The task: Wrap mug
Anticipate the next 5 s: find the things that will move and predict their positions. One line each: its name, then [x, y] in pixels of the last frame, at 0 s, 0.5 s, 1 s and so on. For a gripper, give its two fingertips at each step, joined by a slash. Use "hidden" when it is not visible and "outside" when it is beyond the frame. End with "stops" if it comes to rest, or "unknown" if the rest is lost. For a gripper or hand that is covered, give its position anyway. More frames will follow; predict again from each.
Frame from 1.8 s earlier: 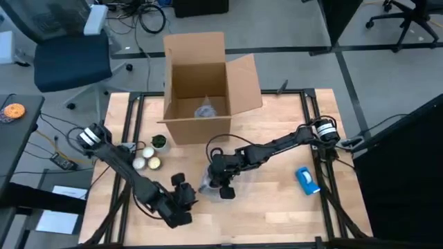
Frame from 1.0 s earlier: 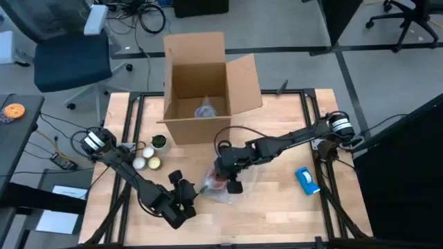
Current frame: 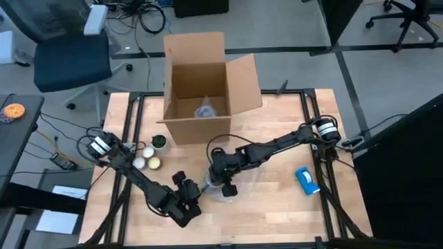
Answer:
clear bubble wrap sheet: [230, 174] [232, 172] [233, 171] [234, 170] [234, 170] [230, 172] [227, 174] [224, 175] [223, 177] [223, 180] [223, 181]
left gripper: [204, 192]/[202, 190] [205, 191]/[203, 189] [207, 190]/[205, 188] [209, 190]/[206, 186] [211, 196]/[207, 184] [211, 194]/[207, 184] [211, 192]/[208, 184] [212, 189]/[209, 185] [214, 186]/[211, 179] [217, 182]/[214, 173] [220, 180]/[216, 169]
right gripper: [211, 180]/[210, 175] [231, 155]/[231, 151] [245, 148]/[245, 144] [253, 146]/[253, 142] [255, 151]/[255, 148] [248, 173]/[248, 171] [239, 173]/[239, 170] [231, 172]/[231, 170] [225, 176]/[225, 173] [220, 180]/[220, 177] [216, 183]/[216, 180]

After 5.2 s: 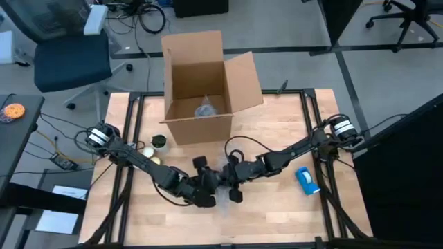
white mug with red interior: [221, 178] [221, 178] [221, 178] [221, 178] [222, 178] [223, 177] [223, 176] [225, 176] [228, 176] [231, 176] [233, 178]
clear bubble wrap sheet: [223, 181] [224, 181] [224, 180] [224, 180] [224, 179] [225, 179] [223, 177] [224, 176] [229, 177] [234, 177] [235, 178]
left gripper: [223, 181]/[219, 172] [221, 181]/[219, 169] [219, 180]/[217, 167] [220, 180]/[218, 167] [223, 177]/[220, 165] [225, 172]/[221, 158] [217, 177]/[214, 165] [215, 183]/[213, 173] [225, 187]/[223, 177] [229, 190]/[227, 181] [233, 199]/[232, 187]
right gripper: [216, 183]/[216, 180] [217, 185]/[217, 181] [218, 187]/[218, 183] [226, 188]/[226, 181] [226, 189]/[225, 181] [222, 185]/[222, 178] [220, 183]/[220, 176] [221, 182]/[220, 175] [225, 182]/[223, 175] [228, 183]/[226, 176] [230, 185]/[229, 178]

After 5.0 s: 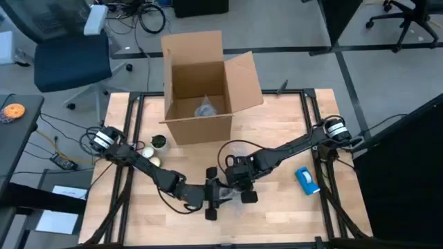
white mug with red interior: [233, 178] [233, 178] [232, 177] [232, 176] [232, 176] [232, 176] [231, 176] [231, 174] [232, 171] [232, 168] [231, 166]
clear bubble wrap sheet: [235, 178] [235, 177] [234, 177] [234, 176] [233, 176] [233, 176] [231, 176] [231, 174] [232, 172] [232, 170] [231, 168]
left gripper: [233, 199]/[232, 187] [236, 196]/[235, 185] [235, 194]/[235, 183] [235, 192]/[235, 182] [217, 181]/[217, 171] [215, 181]/[214, 171] stops
right gripper: [230, 185]/[229, 178] [229, 183]/[228, 176] [228, 183]/[227, 176] [228, 182]/[226, 175] [228, 182]/[226, 175] [228, 184]/[226, 177] [227, 183]/[225, 176] [227, 181]/[226, 174] [226, 178]/[225, 171] [224, 175]/[222, 169] [224, 174]/[222, 167]

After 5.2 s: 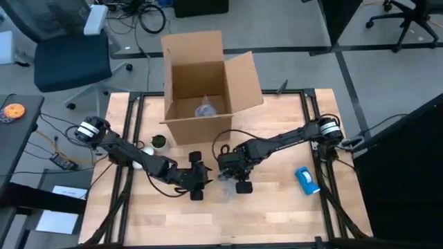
white mug with red interior: [231, 166] [232, 166] [232, 165] [233, 165] [231, 161] [230, 160] [230, 157] [228, 152] [230, 151] [234, 152] [237, 154]
clear bubble wrap sheet: [231, 168] [232, 168] [232, 167] [233, 167] [232, 155] [231, 153] [231, 151] [229, 153] [231, 154] [234, 154] [239, 154]
left gripper: [213, 180]/[213, 170] [217, 180]/[216, 171] [221, 181]/[219, 171] [223, 181]/[221, 172] [223, 181]/[221, 172] [223, 182]/[222, 172] [220, 179]/[218, 169] [214, 169]/[212, 160] [218, 173]/[216, 164] [219, 168]/[217, 158] [225, 175]/[225, 165]
right gripper: [224, 174]/[222, 167] [225, 173]/[224, 167] [226, 173]/[225, 166] [225, 175]/[224, 168] [223, 174]/[221, 167] [224, 169]/[222, 162] [223, 162]/[222, 155] [222, 155]/[221, 148] [224, 151]/[223, 144] [227, 150]/[226, 143] [228, 152]/[227, 145]

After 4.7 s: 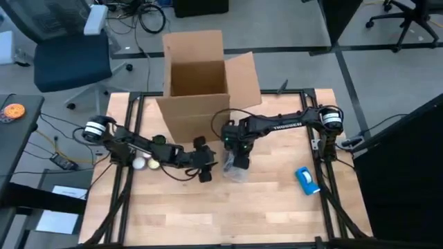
white mug with red interior: [235, 153] [239, 155] [239, 160] [239, 163] [239, 165] stops
clear bubble wrap sheet: [236, 154] [240, 154] [241, 158] [241, 161] stops
left gripper: [218, 163]/[216, 153] [229, 184]/[230, 174] [228, 184]/[229, 174] [228, 184]/[228, 174] [228, 184]/[228, 174] [227, 185]/[228, 175] [226, 185]/[227, 175] [224, 183]/[225, 174] [222, 180]/[223, 171] [222, 179]/[223, 170] [226, 183]/[226, 173]
right gripper: [228, 150]/[228, 143] [227, 154]/[226, 147] [228, 156]/[227, 149] [229, 164]/[228, 157] [230, 169]/[228, 162] [230, 168]/[229, 162] [231, 168]/[230, 161] [232, 170]/[230, 162] [234, 167]/[233, 158] [239, 162]/[239, 152] [245, 158]/[243, 150]

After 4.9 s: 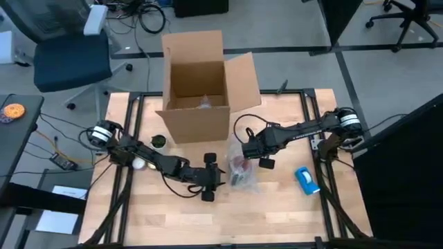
white mug with red interior: [239, 167] [239, 167] [238, 170] [237, 173] [236, 176] stops
clear bubble wrap sheet: [242, 164] [242, 164] [241, 169] [241, 173] [240, 178] [241, 177] [241, 177] [240, 177] [241, 178] [242, 181] [240, 186]
left gripper: [226, 183]/[226, 173] [227, 184]/[227, 174] [223, 182]/[224, 173] [219, 180]/[220, 172] [215, 178]/[217, 171] [213, 177]/[214, 168] [211, 180]/[211, 170] [216, 197]/[214, 186] [225, 201]/[224, 190] [224, 194]/[221, 184] [220, 184]/[217, 175]
right gripper: [244, 158]/[243, 150] [248, 158]/[246, 151] [246, 165]/[244, 157] [245, 171]/[243, 163] [244, 177]/[242, 169] [255, 179]/[253, 166] [261, 182]/[260, 165] [254, 190]/[253, 175] [266, 188]/[267, 178] [267, 186]/[268, 176] [264, 194]/[266, 183]

